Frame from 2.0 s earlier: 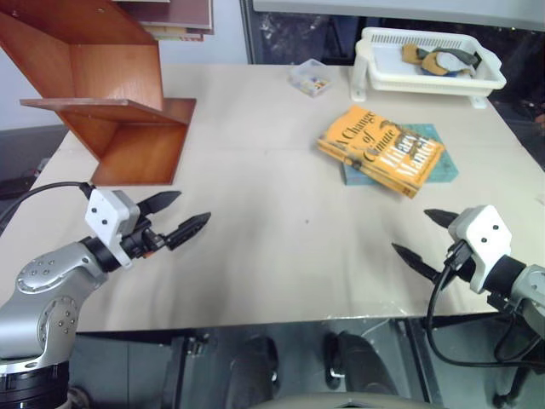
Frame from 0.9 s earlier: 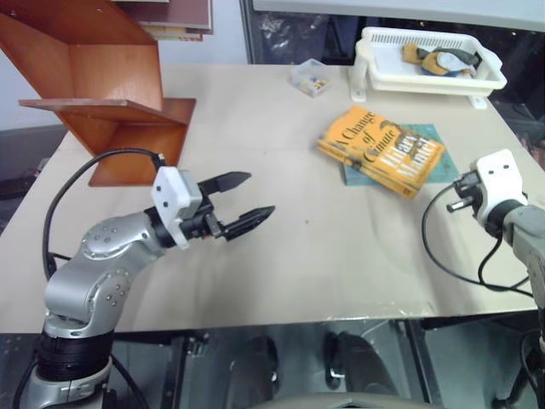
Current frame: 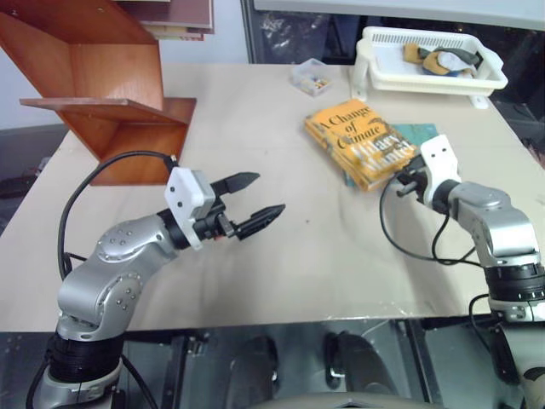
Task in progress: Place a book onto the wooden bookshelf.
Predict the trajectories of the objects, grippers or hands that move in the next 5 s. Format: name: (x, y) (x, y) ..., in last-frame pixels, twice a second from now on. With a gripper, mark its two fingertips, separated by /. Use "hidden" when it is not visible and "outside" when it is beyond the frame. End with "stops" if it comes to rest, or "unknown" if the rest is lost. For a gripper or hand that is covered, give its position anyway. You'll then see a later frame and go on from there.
orange paperback book: (362, 144) (366, 143) (366, 143) (365, 142) (366, 142) (367, 142) (352, 137) (341, 132) stops
flat teal box: (398, 154) (404, 155) (404, 155) (402, 154) (404, 154) (405, 154) (385, 156) (370, 157) (370, 157) (368, 157) (366, 157)
left gripper: (260, 175)/(285, 205) (284, 173)/(310, 176) (324, 169)/(340, 146) (314, 165)/(328, 153) (299, 174)/(314, 186) (290, 175)/(303, 223) (286, 173)/(300, 221) (284, 172)/(298, 220) (262, 176)/(282, 213) (238, 162)/(265, 183) (217, 156)/(247, 171)
right gripper: (399, 176)/(410, 168) (391, 197)/(405, 187) (372, 188)/(413, 162) (414, 172)/(451, 156) (456, 157)/(485, 150) (468, 162)/(487, 156) (440, 181)/(454, 172) (416, 198)/(427, 189) (379, 192)/(392, 183) (311, 174)/(326, 170) (302, 158)/(313, 153)

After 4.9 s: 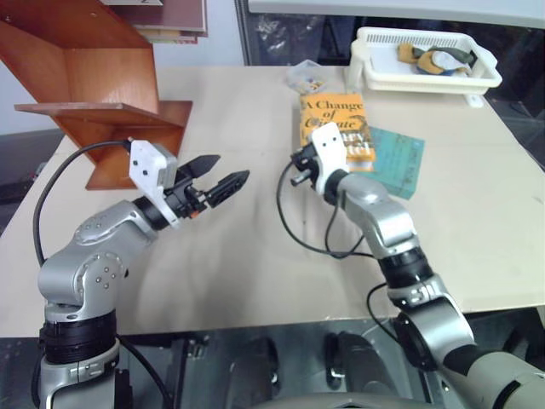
orange paperback book: (336, 132) (340, 128) (339, 128) (344, 128) (343, 128) (343, 128) (351, 140) (364, 152) (368, 154) (373, 156) (375, 155)
flat teal box: (365, 157) (368, 157) (367, 157) (371, 157) (371, 157) (371, 157) (373, 161) (378, 166) stops
left gripper: (221, 157)/(250, 171) (204, 155)/(235, 168) (230, 154)/(258, 159) (242, 154)/(268, 154) (234, 157)/(260, 158) (225, 160)/(253, 161) (223, 163)/(252, 164) (248, 165)/(274, 163) (298, 172)/(319, 161) (349, 178)/(364, 158) (351, 175)/(359, 164)
right gripper: (302, 160)/(313, 155) (302, 150)/(313, 146) (314, 169)/(328, 162) (362, 148)/(377, 141) (376, 139)/(384, 131) (357, 144)/(362, 133) (357, 155)/(360, 144) (369, 173)/(379, 162) (366, 197)/(393, 182) (364, 222)/(407, 201) (362, 219)/(409, 199)

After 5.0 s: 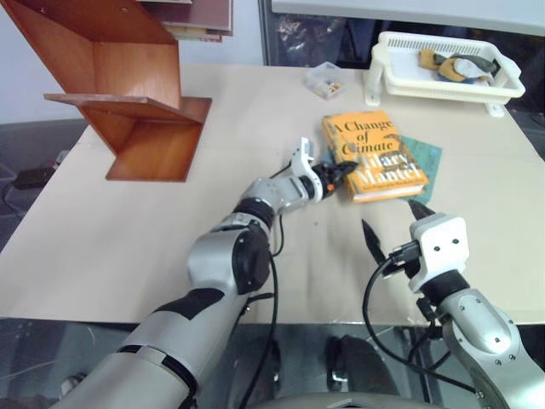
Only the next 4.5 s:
orange paperback book: (375, 155) (362, 141) (268, 101) (181, 55) (128, 78) (123, 84) (125, 82) (126, 80) (99, 86) (111, 84)
flat teal box: (381, 164) (379, 163) (376, 160) (384, 161) (379, 159) (375, 158) (379, 160) (384, 163) (371, 159) (377, 160)
left gripper: (351, 175)/(359, 164) (331, 162)/(339, 151) (228, 120)/(237, 134) (132, 38)/(136, 62) (106, 63)/(109, 80) (104, 66)/(104, 90) (163, 84)/(171, 96) (223, 102)/(238, 101) (191, 76)/(205, 76) (210, 119)/(223, 122)
right gripper: (362, 219)/(409, 199) (364, 217)/(410, 197) (364, 210)/(404, 185) (336, 193)/(370, 161) (306, 176)/(336, 133) (307, 173)/(336, 124) (319, 171)/(349, 125) (332, 169)/(363, 126) (336, 167)/(370, 126) (340, 184)/(372, 146)

